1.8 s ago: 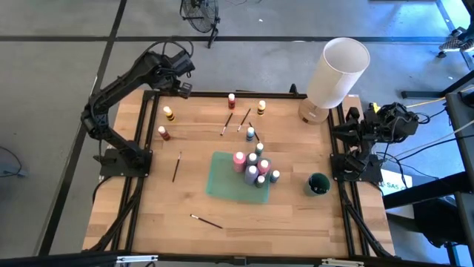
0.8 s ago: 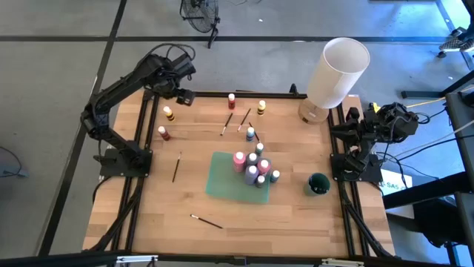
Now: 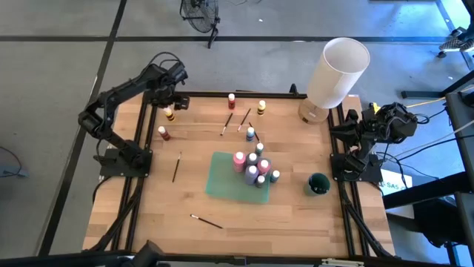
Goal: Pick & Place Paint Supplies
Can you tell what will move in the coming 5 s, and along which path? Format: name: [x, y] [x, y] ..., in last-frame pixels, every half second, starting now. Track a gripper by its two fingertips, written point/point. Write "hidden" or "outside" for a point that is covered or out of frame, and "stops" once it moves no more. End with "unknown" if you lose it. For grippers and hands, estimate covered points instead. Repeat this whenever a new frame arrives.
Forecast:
yellow paint bottle with white cap: [169, 113] [169, 113] [169, 113] [169, 113] [169, 113] [169, 113] [170, 113] [170, 114] [170, 114] [171, 112] [188, 106]
robot's left gripper: [164, 108]/[175, 110] [162, 106]/[173, 107] [160, 105]/[172, 106] [162, 113]/[173, 114] [164, 110]/[175, 110] [165, 113]/[176, 113] [165, 113]/[176, 113] [165, 113]/[175, 113] [166, 113]/[173, 113] [166, 112]/[172, 113] [179, 99]/[185, 100]

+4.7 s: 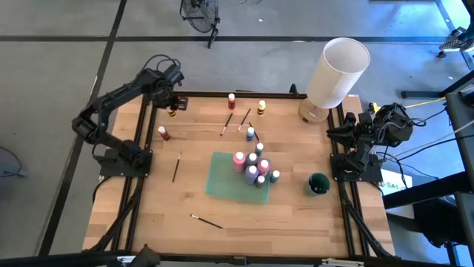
yellow paint bottle with white cap: [172, 110] [199, 103] [217, 130] [221, 161] [229, 171] [232, 173] [234, 174] [232, 174] [231, 177] stops
robot's left gripper: [167, 108]/[173, 109] [191, 99]/[197, 101] [210, 129]/[214, 134] [215, 156]/[217, 163] [227, 169]/[229, 176] [231, 170]/[233, 177] [229, 176]/[232, 182] [229, 176]/[233, 181] [225, 175]/[230, 179] [224, 179]/[229, 183] [223, 181]/[230, 187]

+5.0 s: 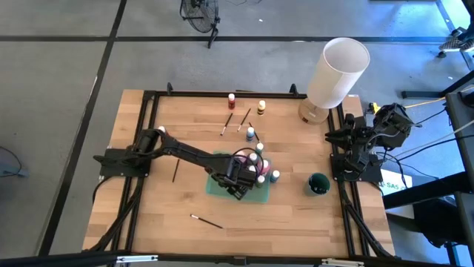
robot's left gripper: [223, 181]/[230, 187] [223, 181]/[230, 187] [222, 181]/[229, 187] [217, 171]/[224, 179] [219, 134]/[227, 141] [211, 114]/[220, 118] [216, 127]/[223, 131] [217, 129]/[225, 133] [219, 131]/[226, 135] stops

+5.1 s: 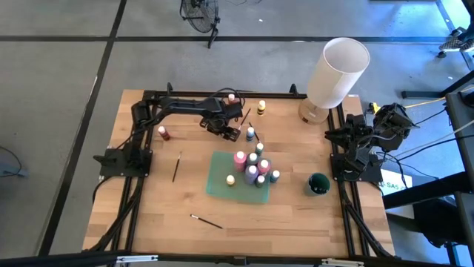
thin black paintbrush: [227, 124] [227, 124] [227, 124] [226, 124] [224, 124] [224, 119] [240, 107] [262, 114] [279, 130] [282, 129] [288, 138]
robot's left gripper: [219, 134]/[226, 138] [218, 135]/[225, 138] [217, 136]/[224, 139] [219, 137]/[221, 138] [215, 140]/[215, 140] [217, 132]/[217, 132] [238, 122]/[238, 122] [263, 139]/[263, 139] [278, 155]/[278, 155] [276, 150]/[276, 150] [287, 157]/[287, 157]
robot's right gripper: [325, 136]/[326, 133] [325, 136]/[326, 133] [325, 136]/[325, 133] [325, 136]/[326, 133] [325, 136]/[326, 133] [325, 136]/[325, 133] [328, 137]/[328, 132] [326, 137]/[327, 130] [333, 143]/[333, 136] [358, 133]/[355, 129] [342, 134]/[341, 130]

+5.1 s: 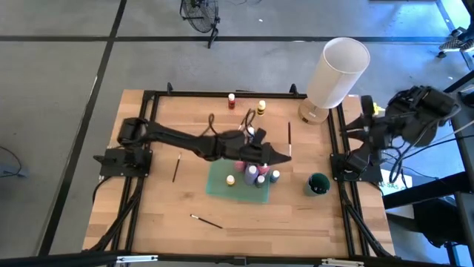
thin black paintbrush: [290, 140] [313, 149] [323, 149] [323, 149] [323, 150] [324, 151] [324, 152] [324, 152] [331, 147] [342, 150] [353, 157]
robot's left gripper: [291, 159]/[291, 159] [317, 169]/[317, 169] [325, 168]/[325, 168] [325, 169]/[325, 169] [325, 169]/[325, 169] [325, 171]/[325, 171] [325, 172]/[325, 172] [325, 170]/[325, 170] [325, 161]/[325, 162] [321, 142]/[320, 142] [306, 128]/[304, 130]
robot's right gripper: [340, 135]/[339, 131] [333, 141]/[332, 134] [335, 149]/[332, 143] [331, 154]/[327, 149] [327, 152]/[323, 147] [322, 151]/[318, 147] [322, 150]/[320, 148] [322, 148]/[321, 148] [325, 143]/[324, 142] [337, 145]/[336, 144] [344, 169]/[343, 168]

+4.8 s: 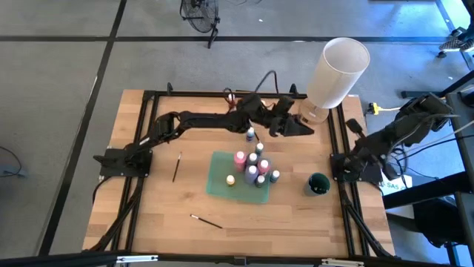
thin black paintbrush: [351, 156] [355, 158] [360, 140] [360, 137] [340, 158] [323, 176] [318, 185] stops
robot's left gripper: [314, 133]/[312, 134] [293, 126]/[290, 128] [268, 121]/[267, 125] [256, 106]/[257, 108] [252, 105]/[252, 107] [249, 111]/[250, 112] [251, 106]/[252, 108] [297, 136]/[297, 138] [305, 146]/[305, 148] [298, 153]/[299, 155] [297, 162]/[298, 164]
robot's right gripper: [343, 166]/[342, 164] [352, 171]/[350, 170] [361, 136]/[360, 135] [359, 138]/[358, 137] [335, 162]/[334, 161] [326, 169]/[325, 169] [344, 158]/[343, 157] [352, 165]/[351, 164] [364, 167]/[363, 166] [345, 173]/[344, 172] [334, 169]/[333, 168]

